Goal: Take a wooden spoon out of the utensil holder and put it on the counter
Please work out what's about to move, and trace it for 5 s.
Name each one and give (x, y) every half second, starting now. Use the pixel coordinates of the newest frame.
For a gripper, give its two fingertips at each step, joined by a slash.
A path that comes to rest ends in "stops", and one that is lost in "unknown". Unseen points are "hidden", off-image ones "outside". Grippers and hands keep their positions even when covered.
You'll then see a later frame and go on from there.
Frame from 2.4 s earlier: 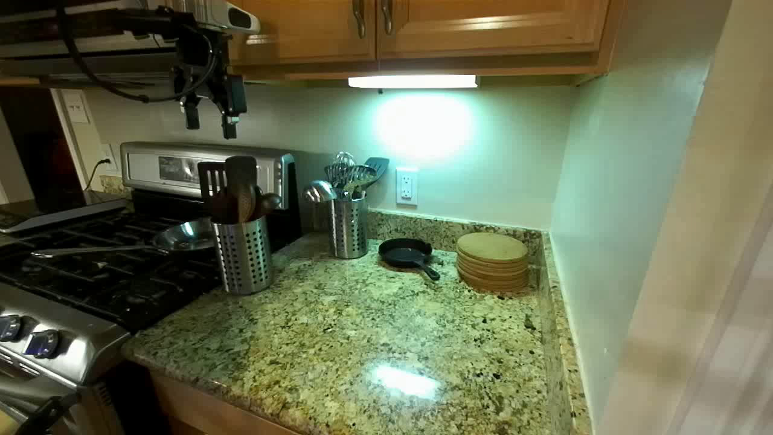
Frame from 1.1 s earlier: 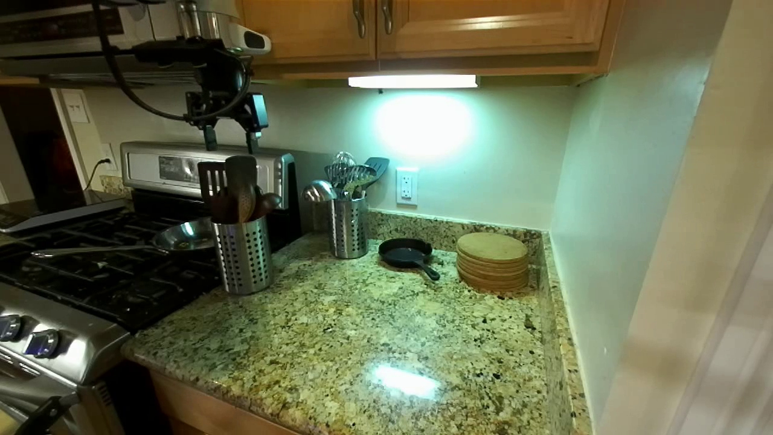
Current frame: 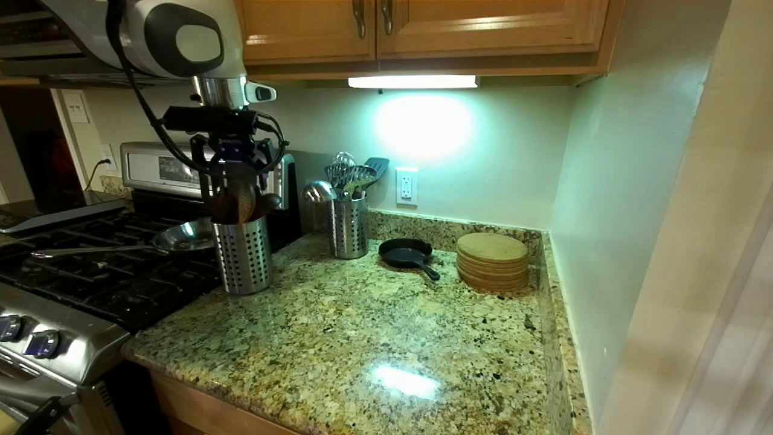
slotted wooden spoon: (245, 231) (245, 231) (245, 231) (245, 231) (244, 228) (243, 225) (242, 201) (241, 175) (245, 159) (249, 143) (252, 140)
gripper: (263, 188)/(220, 187) (265, 200)/(222, 200) (267, 199)/(230, 200) (262, 198)/(244, 199) (254, 198)/(248, 198) (251, 184)/(245, 184) (251, 162)/(245, 162) (249, 132)/(243, 133) (252, 101)/(246, 102) (256, 82)/(249, 84) (264, 91)/(258, 93)

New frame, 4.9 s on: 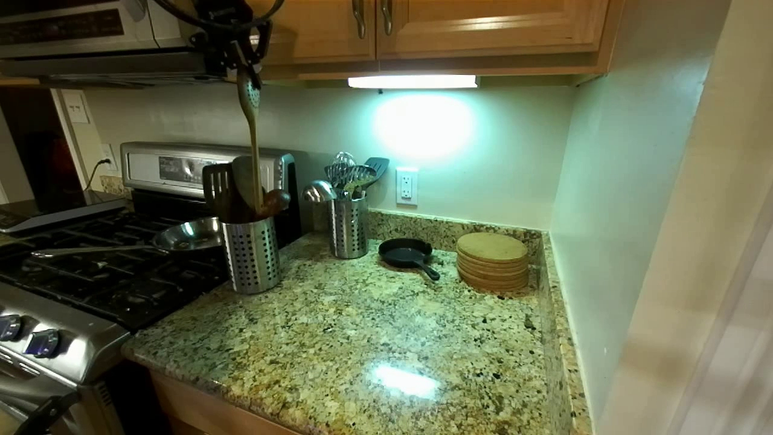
slotted wooden spoon: (252, 132) (252, 165) (252, 197) (252, 227) (256, 247) (260, 266) (264, 279) (269, 285) (272, 290) stops
gripper: (261, 88)/(254, 89) (276, 115)/(270, 116) (275, 162)/(269, 161) (281, 197)/(275, 195) (287, 230)/(282, 228) (295, 253)/(289, 250) (302, 267)/(297, 264) (306, 278)/(301, 275) (310, 287)/(306, 283) stops

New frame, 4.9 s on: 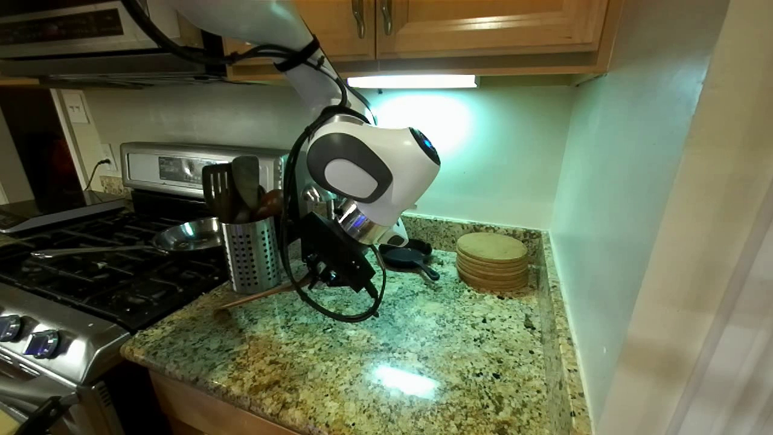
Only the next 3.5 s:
slotted wooden spoon: (273, 290) (276, 294) (278, 297) (281, 302) (279, 315) stops
gripper: (311, 289)/(307, 284) (311, 288)/(307, 283) (319, 299)/(315, 294) (323, 306)/(320, 302) (351, 339)/(332, 322) (386, 335)/(346, 316) (391, 312)/(346, 303) (382, 302)/(336, 298)

